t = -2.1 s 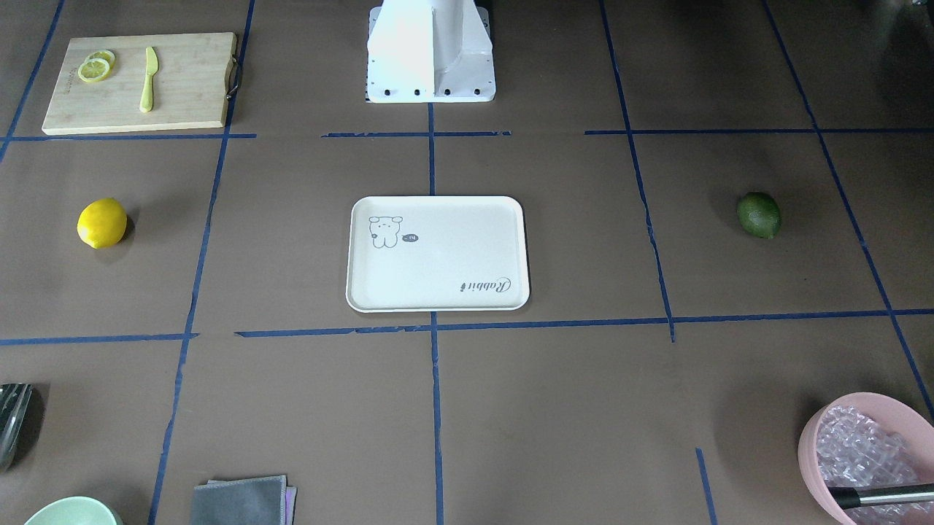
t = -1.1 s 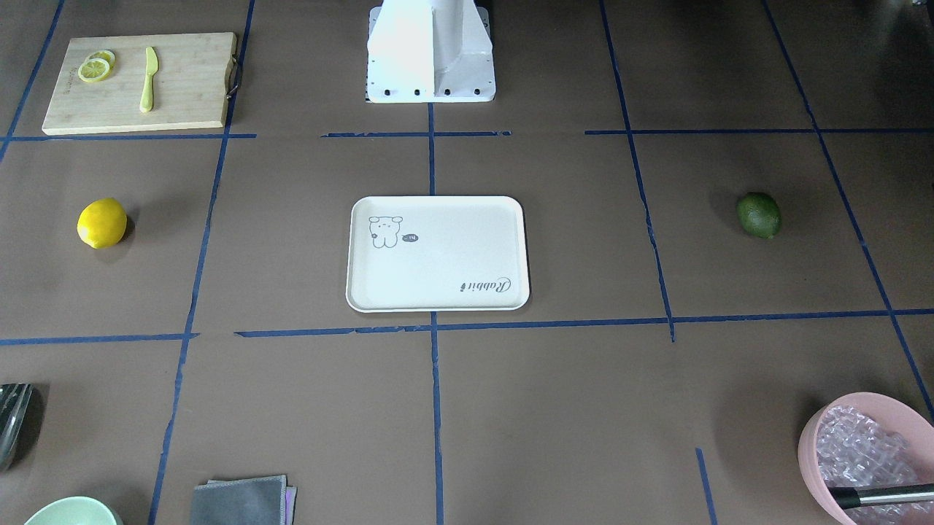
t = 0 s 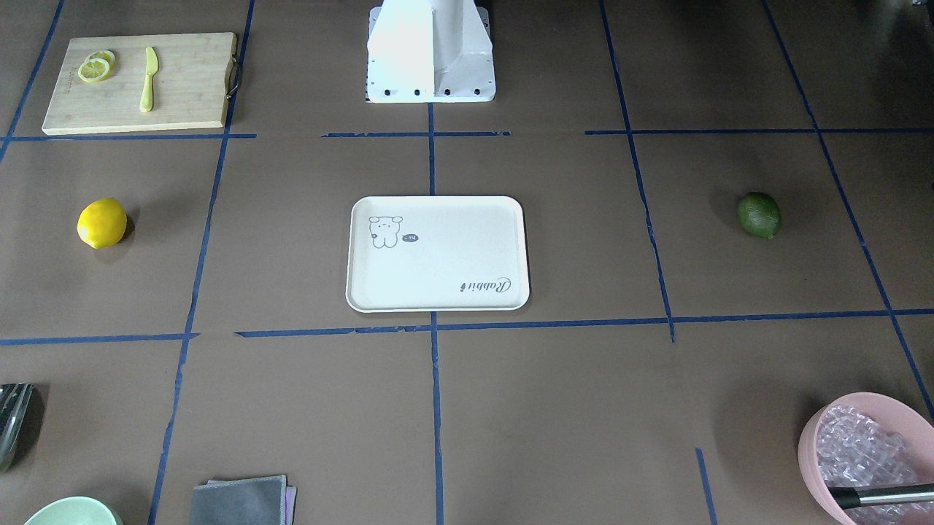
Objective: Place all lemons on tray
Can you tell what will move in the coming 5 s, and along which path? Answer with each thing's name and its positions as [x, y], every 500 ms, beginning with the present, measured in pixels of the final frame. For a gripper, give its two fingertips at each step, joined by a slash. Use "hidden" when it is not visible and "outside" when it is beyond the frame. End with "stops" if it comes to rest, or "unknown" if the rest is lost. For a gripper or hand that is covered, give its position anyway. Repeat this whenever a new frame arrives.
yellow lemon: [102, 223] [102, 223] [102, 223] [102, 223] [102, 223] [102, 223] [103, 223] [139, 218] [235, 212] [348, 220] [367, 227]
robot's right gripper: outside [4, 216]/outside [67, 218]/[9, 221] [109, 213]/[53, 216] [122, 215]/[66, 218] [129, 218]/[74, 222] [131, 224]/[82, 227] [144, 215]/[104, 219] [272, 207]/[235, 210] [377, 222]/[340, 220] [409, 236]/[373, 233]

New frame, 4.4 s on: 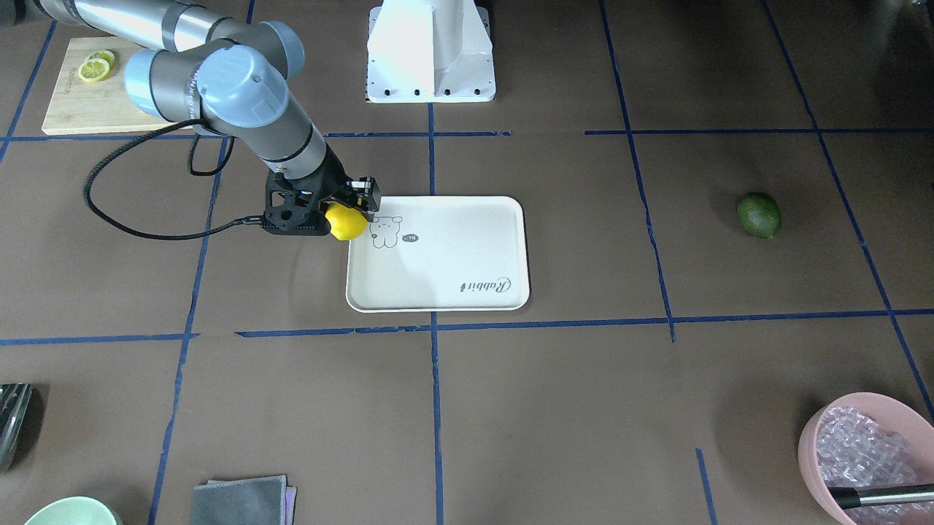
yellow lemon: [346, 219] [364, 226] [382, 234] [393, 238] stops
robot's left gripper: outside outside outside outside outside [909, 195]/[858, 192] [823, 191]/[775, 191] [802, 199]/[754, 200] [798, 204]/[750, 205] [785, 206]/[739, 206] [778, 214]/[733, 213]
robot's right gripper: [368, 218]/[331, 217] [407, 235]/[371, 233] [412, 236]/[376, 234] [411, 238]/[376, 235] [418, 235]/[369, 231] [372, 228]/[321, 225] [274, 222]/[221, 223] [184, 215]/[128, 217] [48, 205]/outside outside outside

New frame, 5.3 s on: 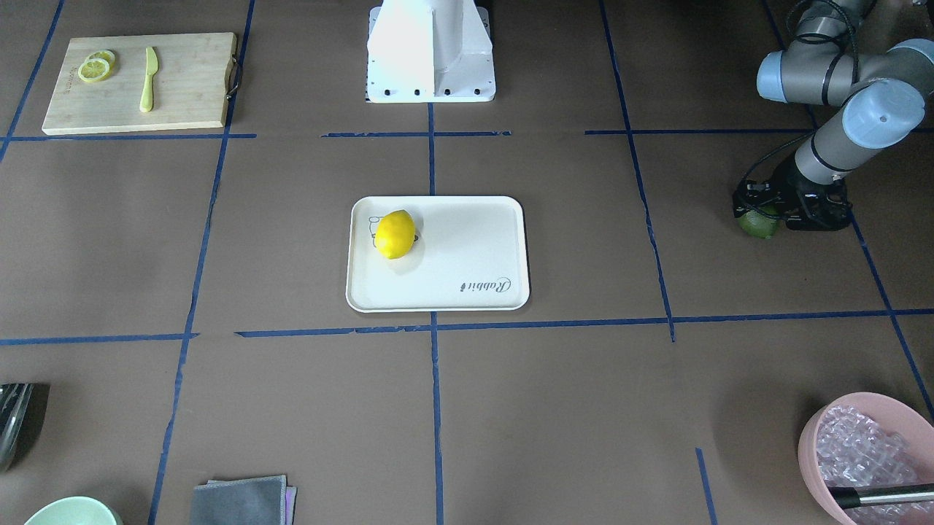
green lemon: [759, 214] [708, 207] [612, 203] [500, 203] [488, 215] [476, 226] [467, 235] stops
robot's left gripper: [768, 216]/[735, 215] [735, 205]/[703, 202] [603, 198]/[571, 195] [511, 202]/[476, 202] [491, 225]/[456, 226] [480, 232]/[445, 232] [480, 233]/[445, 233] [489, 231]/[439, 231] [546, 209]/[493, 204] [720, 208]/[663, 196] outside/[890, 195]

